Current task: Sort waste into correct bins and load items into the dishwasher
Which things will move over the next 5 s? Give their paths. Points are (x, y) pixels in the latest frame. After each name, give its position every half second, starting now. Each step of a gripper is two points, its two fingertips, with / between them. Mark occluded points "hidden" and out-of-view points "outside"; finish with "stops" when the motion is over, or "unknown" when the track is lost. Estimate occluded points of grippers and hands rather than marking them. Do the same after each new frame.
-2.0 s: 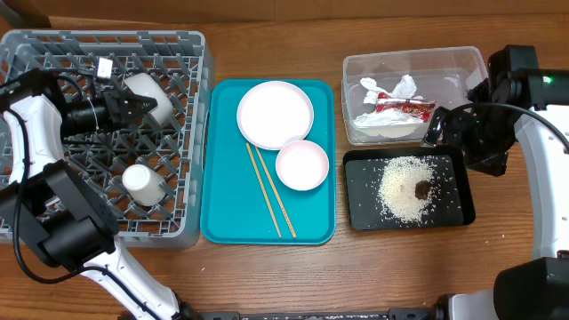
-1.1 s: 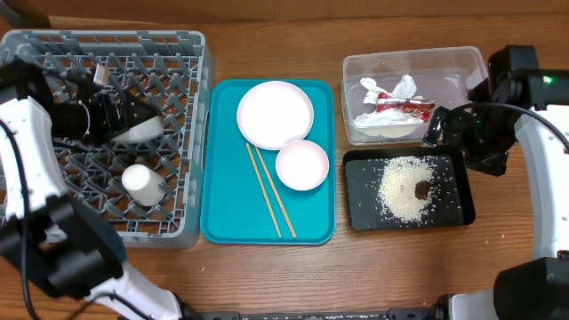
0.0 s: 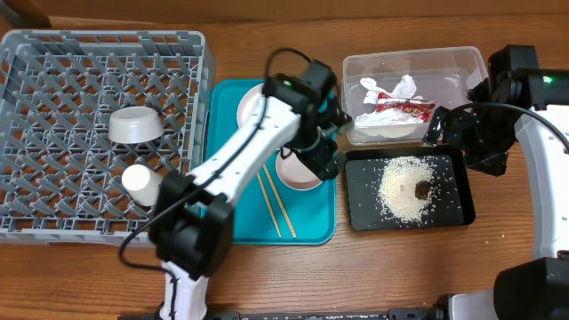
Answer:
small pink bowl: (302, 165) (296, 162) (271, 132) (240, 88) (184, 47) (161, 45) (156, 64) (146, 79) (143, 84) stops
robot's left gripper: (307, 153)/(335, 176) (306, 180)/(312, 186) (313, 158)/(313, 158) (265, 89)/(265, 89) (184, 42)/(184, 42) (172, 44)/(172, 44) (151, 61)/(153, 58) (130, 91)/(136, 71) (98, 80)/(117, 62) (156, 71)/(200, 64) (246, 82)/(290, 95)

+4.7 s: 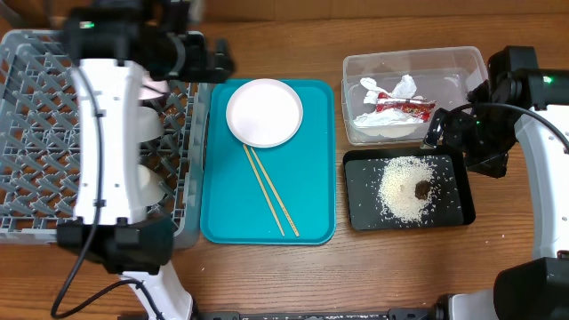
wooden chopstick: (264, 190) (264, 190) (264, 190) (264, 190) (264, 190) (257, 191) (246, 195) (242, 193) (240, 190) hidden hidden
robot's left gripper: (196, 69)/(241, 69) (252, 104)/(294, 116) (246, 128)/(293, 126) (200, 178)/(250, 164) (220, 196)/(261, 179) (224, 202)/(264, 192) (240, 199)/(251, 197) (244, 197)/(244, 197) (219, 152)/(220, 151) (179, 136)/(182, 136) (190, 146)/(214, 145)

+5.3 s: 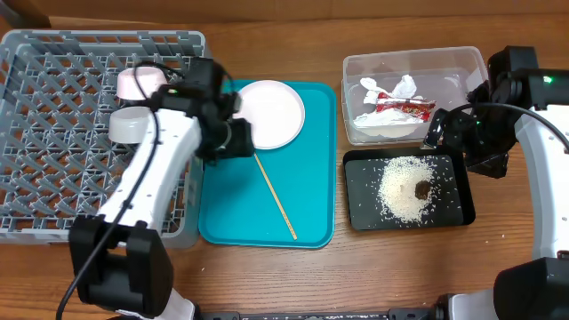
wooden chopstick: (275, 195) (275, 195) (275, 195) (275, 195) (275, 195) (257, 196) (213, 161) (172, 143) (182, 176) hidden hidden
robot's left gripper: (232, 154)/(254, 151) (256, 187)/(282, 180) (250, 184)/(277, 178) (251, 191)/(275, 186) (259, 193)/(273, 189) (253, 192)/(253, 192) (205, 148)/(205, 148) (169, 123)/(173, 123) (187, 125)/(204, 126) (254, 114)/(276, 125) (264, 148)/(280, 158)

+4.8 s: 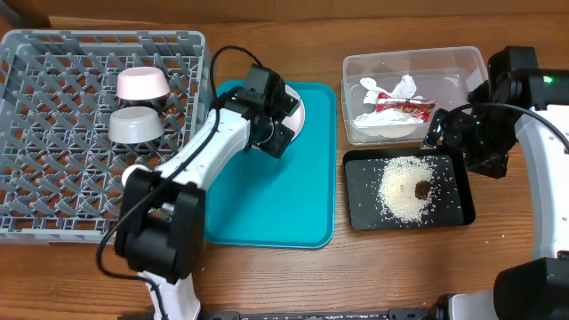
pale pink plate: (267, 115) (266, 127) (256, 140) (252, 147) (252, 147) (246, 125) (227, 99) (211, 89) (196, 90) (195, 98) (187, 111)
robot's left gripper: (265, 132)/(285, 145) (274, 162)/(282, 166) (284, 165)/(286, 166) (281, 163)/(287, 166) (283, 166)/(284, 166) (285, 133)/(285, 133) (250, 99)/(250, 99) (231, 84)/(231, 84) (213, 82)/(213, 82) (209, 90)/(209, 90) (183, 103)/(207, 98)

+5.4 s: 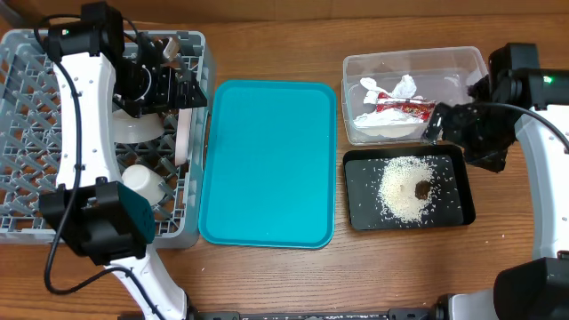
robot's left gripper: (170, 109)/(207, 102) (147, 126)/(197, 119) (148, 155)/(197, 145) (133, 183)/(186, 173) (122, 213)/(179, 203) (128, 232)/(184, 222) stops
robot's right gripper: (423, 141)/(467, 161) (375, 109)/(418, 117) (382, 123)/(426, 131) (389, 143)/(433, 148) (412, 173)/(461, 177) (409, 173)/(457, 177) (409, 179)/(457, 183) (412, 195)/(458, 194) (412, 177)/(458, 171) (403, 183)/(448, 178) (408, 182)/(452, 178)

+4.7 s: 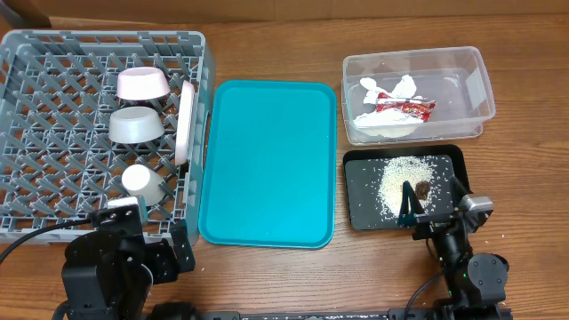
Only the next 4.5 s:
robot's left gripper: (128, 233)/(184, 223) (129, 233)/(184, 223) (128, 233)/(184, 223) (129, 233)/(184, 223) (152, 205)/(201, 200) (168, 178)/(215, 182) (168, 187)/(215, 189) stops

